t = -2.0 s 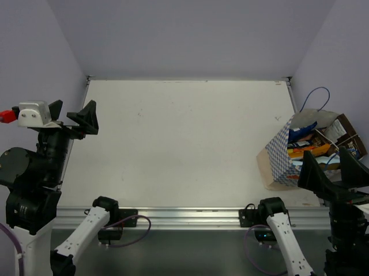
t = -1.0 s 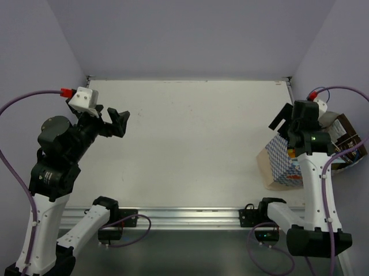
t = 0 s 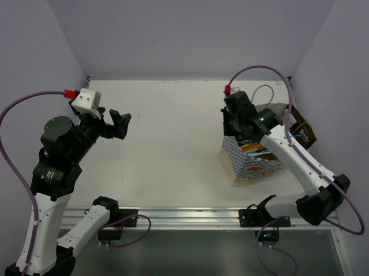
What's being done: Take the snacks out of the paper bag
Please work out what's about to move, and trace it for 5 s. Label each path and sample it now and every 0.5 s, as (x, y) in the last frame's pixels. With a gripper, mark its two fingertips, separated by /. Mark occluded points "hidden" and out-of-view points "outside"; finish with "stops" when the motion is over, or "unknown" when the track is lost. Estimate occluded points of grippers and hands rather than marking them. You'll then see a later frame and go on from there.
checkered paper bag: (262, 146) (172, 145) (161, 145) (161, 145) (154, 137) (148, 148) (145, 151) (142, 145) (137, 135) stops
small blue snack packet: hidden hidden (143, 138) (143, 136) (135, 128) (132, 133) (130, 134) (129, 129) (128, 118) (128, 120) (129, 122)
blue snack packet with red trim: hidden (160, 122) (147, 129) (147, 128) (141, 122) (139, 129) (138, 130) (135, 125) (132, 114) (133, 116) (133, 118)
blue salt and vinegar chip bag: (245, 141) hidden (152, 144) (153, 142) (144, 137) (135, 145) (132, 148) (132, 142) (131, 130) (129, 132) (128, 135)
brown chip bag: (283, 137) (178, 127) (168, 128) (169, 128) (165, 126) (161, 141) (159, 145) (159, 143) hidden (151, 125) hidden
brown Kettle chip bag: (296, 128) (186, 114) (171, 113) (172, 113) (170, 112) (164, 126) (161, 132) hidden hidden (156, 112) (156, 113)
orange chip bag: (258, 148) (169, 152) (164, 148) (165, 145) (156, 146) (141, 160) (137, 165) (140, 158) (141, 145) (135, 149) (134, 148)
light blue chip bag: (268, 154) (178, 156) (174, 150) (177, 146) (168, 149) (153, 167) (148, 174) (152, 165) (155, 151) (149, 158) (148, 158)
small orange snack packet: (249, 146) (163, 153) (157, 152) (158, 148) (148, 145) (136, 154) (132, 157) (134, 152) (135, 139) (131, 142) (130, 144)
robot's left gripper: (106, 107)/(130, 114) (96, 114)/(122, 116) (110, 119)/(133, 120) (128, 122)/(134, 122) (128, 108)/(128, 108) (129, 109)/(129, 109) (133, 115)/(133, 115) (123, 108)/(123, 108) (117, 99)/(117, 99) (125, 104)/(125, 104) (128, 105)/(128, 105)
robot's right gripper: (226, 130)/(226, 130) (144, 148)/(145, 147) (155, 139)/(172, 124) (183, 150)/(199, 135) (173, 145)/(189, 130) (155, 142)/(167, 129) (151, 144)/(163, 133) (142, 135)/(155, 124) (138, 126)/(153, 116) (140, 140)/(154, 136) (132, 134)/(145, 133)

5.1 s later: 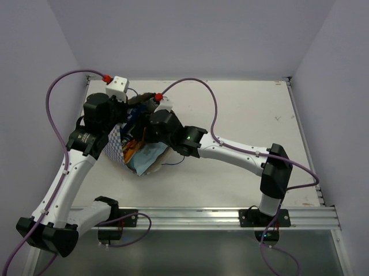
small blue snack packet: (129, 122) (129, 122) (129, 122) (129, 122) (129, 122) (129, 122) (130, 122) (150, 111) (184, 92) (204, 85) (204, 105)
orange chip bag: (134, 147) (139, 148) (139, 149) (139, 150) (139, 150) (140, 150) (141, 150) (142, 149) (143, 147) stops
light blue chip bag: (148, 158) (152, 155) (152, 155) (152, 156) (152, 156) (153, 155) (153, 155) (154, 153) (156, 151) stops
robot's left gripper: (128, 105)/(128, 105) (125, 106)/(125, 106) (125, 106)/(125, 106) (126, 107)/(126, 107) (126, 107)/(126, 107) (125, 106)/(125, 106) (125, 107)/(125, 107) (123, 106)/(123, 106) (120, 107)/(120, 107) (123, 107)/(123, 107) (125, 108)/(125, 108)
robot's right gripper: (132, 131)/(145, 132) (136, 123)/(148, 125) (120, 125)/(132, 127) (119, 131)/(127, 132) (121, 129)/(130, 130) (117, 127)/(127, 128) (120, 129)/(129, 131) (130, 132)/(130, 132) (180, 98)/(180, 98) (203, 80)/(203, 80) (210, 92)/(219, 98)

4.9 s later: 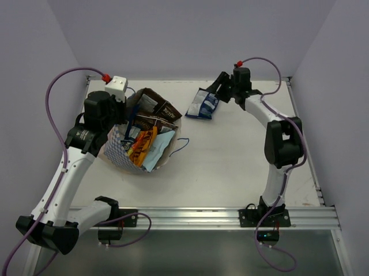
blue snack packet with red trim: (130, 122) (130, 122) (131, 122) (134, 122) (143, 116) (213, 72) (224, 91) (230, 109) (233, 117) stops
brown Kettle chip bag: (157, 109) (158, 109) (159, 110) (159, 111) (160, 111) (161, 112) (161, 112) (161, 112) (162, 114) (164, 116) (164, 116)
orange chip bag: (144, 146) (145, 147) (145, 149) (146, 149) (148, 149) (147, 149) (147, 149) (148, 149) (148, 151) (148, 154) (147, 154)
light blue chip bag: (157, 151) (158, 151) (158, 152) (159, 153) (160, 153) (160, 154) (160, 154) (161, 154) (161, 155) (160, 158) (160, 158)
small orange snack packet: (136, 143) (137, 143) (137, 146) (138, 146) (139, 147) (138, 147) (138, 147) (139, 147) (139, 147) (138, 151) (138, 152)
robot's right gripper: (206, 90)/(214, 95) (167, 103)/(177, 104) (130, 129)/(140, 129) (125, 122)/(133, 123) (137, 123)/(137, 123) (206, 71)/(206, 71) (227, 78)/(227, 78) (216, 102)/(227, 107) (143, 122)/(155, 123) (129, 147)/(143, 149) (131, 146)/(136, 147)

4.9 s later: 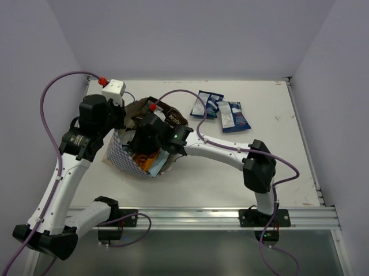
blue salt and vinegar chip bag: (131, 139) (131, 137) (170, 110) (233, 87) (254, 101) (256, 109) stops
brown chip bag: (155, 129) (155, 129) (155, 128) (155, 127) (155, 127) (155, 128) (156, 129) (156, 130) (155, 120) (212, 71) (210, 115)
brown Kettle chip bag: (164, 116) (164, 117) (161, 115) (159, 112) (159, 111) (160, 112) (161, 115) (161, 117) (153, 122) (148, 128) (148, 128)
small orange snack packet: (138, 152) (137, 151) (131, 145) stops
robot's left gripper: (125, 112)/(125, 112) (124, 112)/(124, 112) (119, 112)/(119, 112) (119, 111)/(119, 111) (121, 112)/(121, 112) (124, 112)/(124, 112) (127, 112)/(127, 112) (127, 113)/(127, 113) (123, 113)/(123, 113) (118, 112)/(118, 112) (118, 111)/(118, 111)
robot's right gripper: (130, 146)/(137, 148) (132, 142)/(133, 142) (154, 102)/(154, 102) (244, 61)/(244, 61) (257, 105)/(264, 112) (208, 108)/(219, 104) (149, 126)/(155, 112) (152, 131)/(154, 126) (156, 116)/(156, 115) (215, 74)/(215, 74) (223, 104)/(224, 104)

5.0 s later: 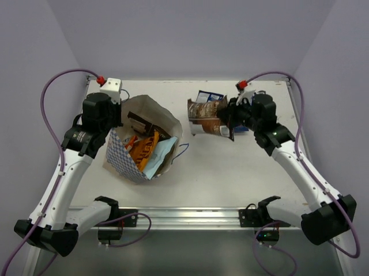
brown chip bag: (210, 118) (215, 143) (216, 148) stops
brown Kettle chip bag: (148, 128) (150, 128) (150, 128) (150, 128) (153, 122) (210, 83) (181, 78) (183, 98) (186, 101) stops
robot's left gripper: (118, 111)/(118, 111) (120, 111)/(120, 111) (121, 112)/(121, 112) (121, 112)/(121, 112) (118, 111)/(118, 111) (114, 112)/(114, 112) (113, 112)/(113, 112) (114, 112)/(114, 112) (117, 112)/(117, 112) (122, 110)/(122, 110) (126, 110)/(126, 110)
robot's right gripper: (218, 114)/(219, 113) (218, 109)/(236, 108) (157, 112)/(171, 94) (143, 134)/(151, 121) (151, 116)/(152, 116) (229, 68)/(229, 68) (188, 67)/(188, 67) (188, 82)/(202, 85) (178, 108)/(189, 90) (159, 155)/(155, 132) (152, 159)/(147, 146)

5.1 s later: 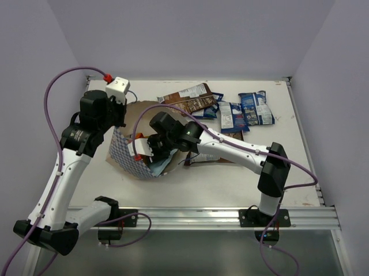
checkered paper bag: (146, 140) (146, 141) (140, 139) (139, 135) (142, 134) (142, 134) (143, 136) (142, 137) (142, 135) (142, 136) (141, 133)
orange chip bag: (147, 153) (156, 141) (193, 114) (247, 108) (265, 124) (247, 150) stops
light blue chip bag: (161, 159) (159, 158) (154, 151) (155, 145) (158, 143) (159, 143) (160, 143) (157, 148) (152, 151) (149, 132) (190, 97)
small orange snack packet: (136, 141) hidden (130, 146) (129, 147) hidden hidden hidden (132, 141) (131, 138) (136, 147) (135, 146)
robot's left gripper: (126, 110)/(126, 110) (121, 110)/(121, 110) (113, 109)/(113, 109) (112, 107)/(112, 107) (114, 105)/(114, 105) (116, 105)/(116, 105) (117, 106)/(117, 106) (123, 105)/(123, 105) (127, 104)/(127, 104) (123, 106)/(123, 106) (114, 105)/(114, 105)
robot's right gripper: (151, 158)/(148, 150) (149, 135)/(149, 135) (205, 85)/(205, 84) (262, 89)/(262, 89) (285, 108)/(286, 108) (225, 147)/(243, 141) (200, 146)/(211, 126) (173, 157)/(171, 133) (159, 153)/(158, 147) (159, 135)/(159, 134) (193, 108)/(193, 107)

